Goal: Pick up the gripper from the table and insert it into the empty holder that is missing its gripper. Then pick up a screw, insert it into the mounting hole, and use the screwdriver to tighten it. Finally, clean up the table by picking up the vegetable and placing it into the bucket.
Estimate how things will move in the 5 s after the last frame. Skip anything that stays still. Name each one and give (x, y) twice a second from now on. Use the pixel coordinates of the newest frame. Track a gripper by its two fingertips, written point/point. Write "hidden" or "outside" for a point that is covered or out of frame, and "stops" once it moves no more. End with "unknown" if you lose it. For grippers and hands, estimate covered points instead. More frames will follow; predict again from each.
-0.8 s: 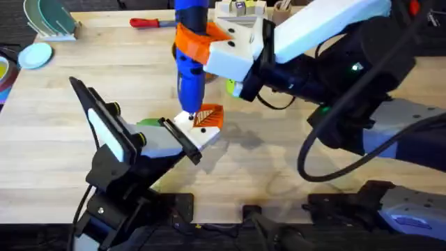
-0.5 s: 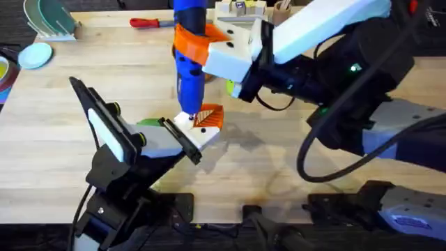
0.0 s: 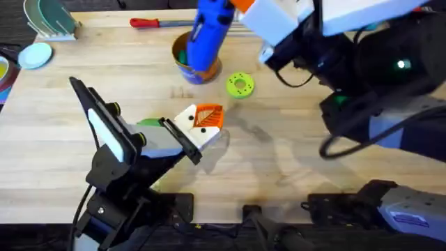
blue electric screwdriver: (212, 15) (284, 17) hidden hidden hidden (299, 62) stops
left gripper: (222, 105)/(223, 108) (222, 105)/(223, 108) (222, 105)/(223, 108) (222, 105)/(223, 108) (222, 105)/(223, 108) (216, 101)/(229, 113) (203, 94)/(235, 116) (173, 91)/(210, 103) (155, 77)/(199, 82) (159, 77)/(187, 88) (167, 91)/(163, 115)
right gripper: (218, 0)/(230, 0) (268, 6)/(290, 0) (282, 42)/(295, 30) (290, 73)/(299, 51) (277, 77)/(301, 40) (277, 54)/(309, 24) (281, 34)/(313, 10) (282, 22)/(315, 6) (284, 10)/(317, 0) (285, 12)/(317, 0) (285, 16)/(318, 0)

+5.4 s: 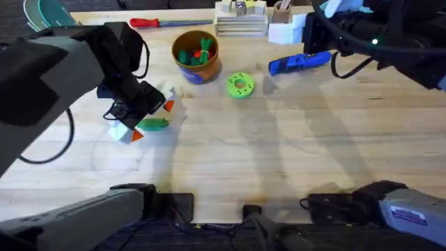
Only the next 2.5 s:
green toy vegetable: (153, 125) (153, 124) (154, 123) (150, 83) (160, 43) (175, 10)
left gripper: (174, 102)/(144, 136) (168, 104)/(148, 133) (161, 111)/(151, 130) (156, 73)/(144, 90) (164, 34)/(152, 46) (177, 1)/(166, 10)

